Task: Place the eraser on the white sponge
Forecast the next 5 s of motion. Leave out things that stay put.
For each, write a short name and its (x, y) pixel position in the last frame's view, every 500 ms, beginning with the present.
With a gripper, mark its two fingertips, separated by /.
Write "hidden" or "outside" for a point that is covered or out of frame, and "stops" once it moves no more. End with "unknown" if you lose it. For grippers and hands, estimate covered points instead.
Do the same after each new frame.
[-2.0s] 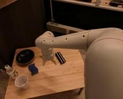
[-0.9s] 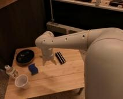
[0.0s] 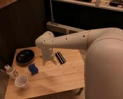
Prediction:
black and white striped eraser: (61, 58) (61, 58) (61, 58) (61, 58) (61, 58) (61, 58) (61, 58) (61, 58) (61, 58) (59, 58) (56, 59)
orange carrot: (47, 57) (47, 57) (47, 57) (47, 57) (47, 57) (47, 57) (47, 57) (47, 57) (47, 57) (47, 57) (44, 57)
robot's right gripper: (44, 64)/(56, 63) (50, 59)/(61, 58) (57, 52)/(67, 50) (58, 52)/(68, 50) (54, 57)/(64, 55) (53, 59)/(62, 56) (57, 58)/(66, 55) (56, 57)/(64, 54) (55, 58)/(63, 55) (55, 58)/(60, 56) (55, 57)/(56, 57)

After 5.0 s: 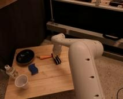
black and white striped eraser: (56, 59) (56, 59) (56, 59) (56, 59) (56, 60) (56, 60) (55, 60) (55, 59) (54, 55) (45, 54) (32, 60)
robot's right gripper: (55, 57)/(56, 57) (55, 58)/(55, 58) (52, 59)/(58, 57) (50, 60)/(60, 56) (50, 61)/(60, 57) (51, 61)/(59, 59) (53, 61)/(56, 60) (55, 59)/(55, 59) (53, 54)/(54, 53) (43, 56)/(44, 55) (31, 61)/(32, 61)

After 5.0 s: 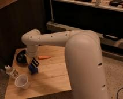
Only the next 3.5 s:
black and white striped eraser: (32, 60) (33, 63) (33, 65) (34, 67) (33, 68) (33, 68) (33, 68) (34, 68)
robot's right gripper: (31, 61)/(32, 61) (29, 67)/(29, 66) (34, 65)/(35, 65) (33, 68)/(33, 68) (32, 69)/(33, 68) (30, 71)/(35, 67) (27, 72)/(38, 65) (28, 72)/(39, 65)

